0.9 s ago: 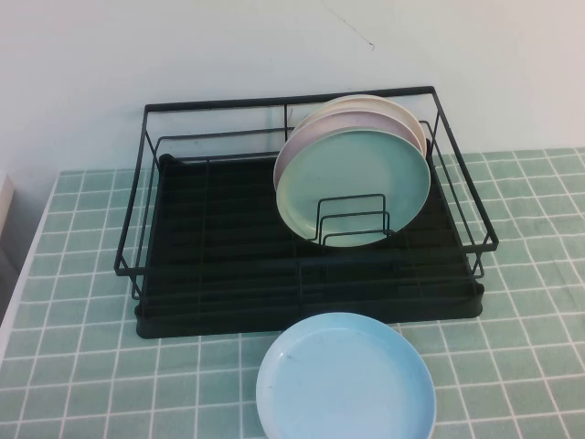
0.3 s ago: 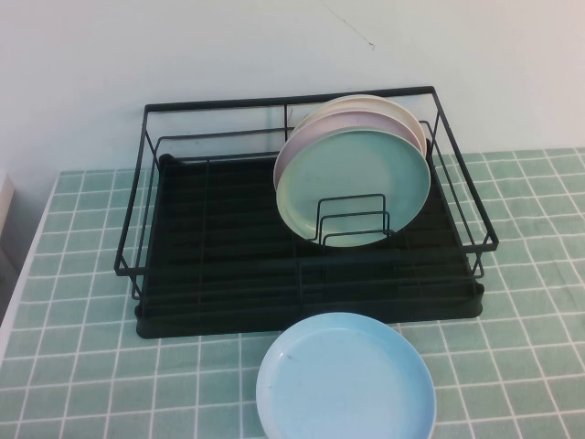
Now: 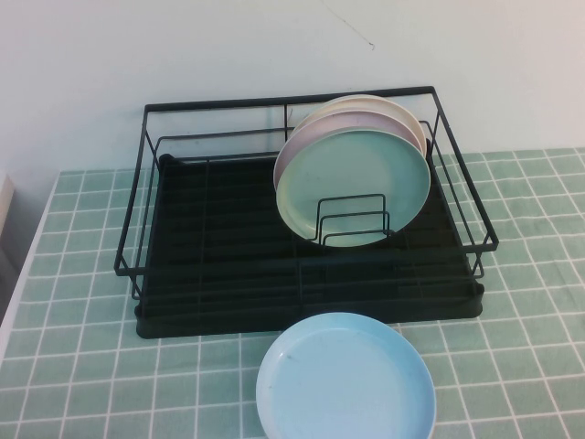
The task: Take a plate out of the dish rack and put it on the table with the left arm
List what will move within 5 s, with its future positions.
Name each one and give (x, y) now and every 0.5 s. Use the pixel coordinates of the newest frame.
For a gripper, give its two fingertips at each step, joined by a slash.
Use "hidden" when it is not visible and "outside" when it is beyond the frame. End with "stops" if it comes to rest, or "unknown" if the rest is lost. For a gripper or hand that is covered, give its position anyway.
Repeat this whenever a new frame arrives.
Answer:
green plate: (353, 187) (353, 187) (353, 187) (353, 187) (353, 187) (353, 187) (353, 187) (353, 187) (353, 187) (364, 179) (375, 171)
robot's left gripper: outside outside outside outside outside outside (217, 214)/(217, 214) (272, 139)/(301, 158) (281, 146)/(307, 169) (287, 164)/(309, 183) (316, 154)/(319, 157)

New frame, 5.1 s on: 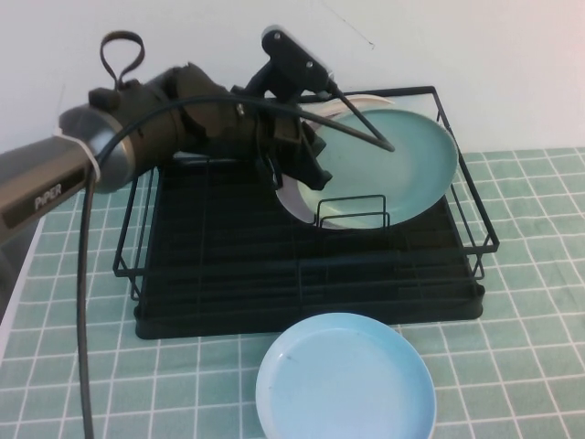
green plate: (378, 169) (407, 150) (378, 290) (345, 372) (339, 383) (346, 388) stops
robot's left gripper: (320, 147)/(323, 150) (320, 93)/(323, 96) (280, 248)/(284, 250) (252, 373)/(256, 375) (259, 370)/(265, 372) (236, 263)/(265, 274) (120, 126)/(121, 127) (82, 285)/(82, 285) (96, 364)/(96, 364) outside outside

